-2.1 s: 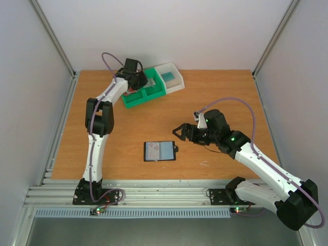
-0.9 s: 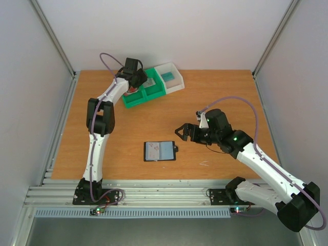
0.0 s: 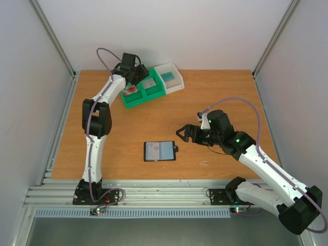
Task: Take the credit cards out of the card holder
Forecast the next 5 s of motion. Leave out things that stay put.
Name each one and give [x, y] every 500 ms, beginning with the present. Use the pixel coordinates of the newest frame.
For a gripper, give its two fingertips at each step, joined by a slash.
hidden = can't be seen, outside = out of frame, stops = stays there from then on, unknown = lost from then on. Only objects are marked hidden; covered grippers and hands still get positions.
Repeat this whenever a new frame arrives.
robot's left gripper: [141, 78]/[148, 72] [133, 87]/[147, 78] [139, 121]/[151, 118] [140, 141]/[148, 138] [145, 144]/[149, 142] [151, 146]/[153, 145] [150, 147]/[152, 146] [150, 147]/[152, 147] [151, 147]/[153, 147] [148, 147]/[151, 146] [148, 151]/[151, 150]
robot's right gripper: [177, 133]/[191, 136] [178, 134]/[192, 137] [179, 138]/[189, 140] [175, 142]/[181, 144] [169, 145]/[175, 146] [168, 146]/[173, 147] [164, 150]/[169, 151] [161, 150]/[165, 150] stops

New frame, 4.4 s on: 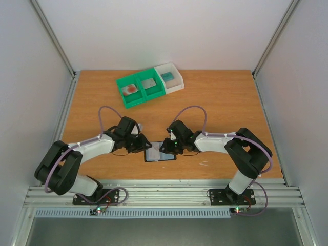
white card with pink pattern: [154, 151] [155, 151] [156, 151] [157, 150] [159, 150] [162, 149] [164, 148] [167, 148] [171, 146] [165, 141] [162, 135]
robot's left gripper: [148, 147]/[151, 146] [148, 150]/[151, 149] [150, 151]/[150, 151] [150, 151]/[150, 151] [152, 151]/[152, 151] [152, 151]/[152, 151] [151, 151]/[152, 150] [150, 152]/[152, 151] [147, 151]/[154, 148] [151, 144]/[158, 140] [157, 139]/[158, 137]
robot's right gripper: [160, 150]/[163, 151] [160, 150]/[163, 150] [159, 150]/[162, 150] [161, 150]/[161, 150] [163, 148]/[163, 148] [167, 147]/[167, 147] [169, 146]/[169, 146] [172, 145]/[172, 145] [175, 144]/[175, 144] [169, 139]/[169, 139] [166, 134]/[166, 134]

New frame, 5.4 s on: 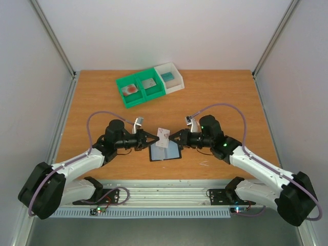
white card with pink pattern: [162, 138] [162, 144] [161, 148] [160, 150] [160, 150] [159, 144] [157, 130] [156, 123] stops
robot's left gripper: [159, 139]/[159, 139] [157, 144]/[157, 144] [155, 149]/[155, 149] [155, 150]/[155, 150] [155, 150]/[156, 150] [148, 143]/[154, 140] [143, 137]/[148, 131] [149, 131]/[151, 127] [149, 131]/[151, 125] [151, 129]/[151, 127] [151, 128]/[151, 128]
robot's right gripper: [169, 138]/[171, 138] [175, 141]/[179, 140] [168, 145]/[174, 144] [164, 145]/[168, 144] [164, 144]/[164, 144] [163, 140]/[163, 140] [162, 124]/[162, 124] [163, 118]/[163, 118] [163, 118]/[163, 118] [163, 118]/[163, 118] [162, 120]/[164, 123]

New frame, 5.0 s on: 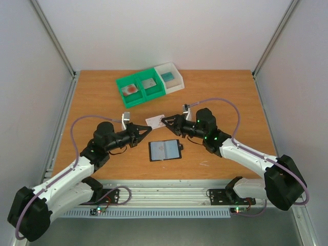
white card with pink pattern: [156, 122] [153, 117] [145, 104] [143, 90] [144, 86] [146, 83] [147, 83] [147, 83] [148, 84] stops
robot's left gripper: [151, 128]/[151, 128] [148, 122]/[148, 122] [142, 108]/[142, 108] [141, 94]/[141, 94] [146, 89]/[146, 89] [146, 85]/[146, 85] [145, 82]/[145, 82] [145, 84]/[145, 84] [145, 83]/[146, 83] [145, 83]/[146, 82] [144, 81]/[150, 77]
robot's right gripper: [162, 120]/[164, 123] [163, 125]/[171, 131] [167, 134]/[178, 138] [168, 135]/[180, 139] [169, 136]/[180, 139] [169, 136]/[181, 139] [170, 137]/[182, 140] [171, 136]/[184, 139] [172, 136]/[186, 139] [173, 138]/[187, 140] [174, 138]/[189, 141]

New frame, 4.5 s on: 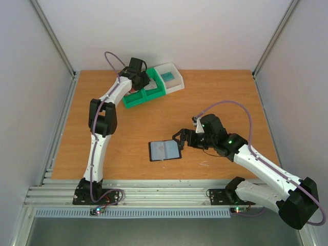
robot's left gripper: [145, 83]/[147, 82] [143, 80]/[150, 76] [135, 86]/[150, 78] [131, 116]/[146, 110] [135, 137]/[149, 132] [139, 142]/[151, 137] [142, 145]/[152, 140] [145, 146]/[154, 140] [150, 146]/[158, 140] stops
robot's right gripper: [173, 138]/[187, 140] [175, 138]/[189, 141] [176, 140]/[188, 142] [176, 143]/[184, 144] [173, 146]/[180, 147] [166, 151]/[171, 151] [162, 150]/[166, 150] stops

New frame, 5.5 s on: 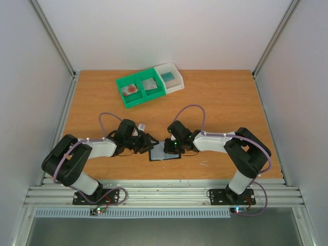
robot's left gripper: [154, 147]/[158, 143] [157, 146]/[158, 145] [157, 146]/[158, 145] [152, 148]/[157, 145] [152, 148]/[158, 145] [152, 149]/[157, 145] [152, 149]/[158, 144] [153, 149]/[159, 143] [155, 147]/[161, 142] [160, 147]/[165, 141] [163, 147]/[168, 142]
robot's right gripper: [164, 151]/[164, 151] [164, 150]/[165, 150] [169, 146]/[174, 146] [171, 149]/[175, 149] [169, 151]/[173, 151] [164, 150]/[167, 150] [166, 150]/[167, 150] [166, 150]/[166, 150] [166, 150]/[166, 150] [165, 150]/[165, 150] [169, 149]/[172, 150]

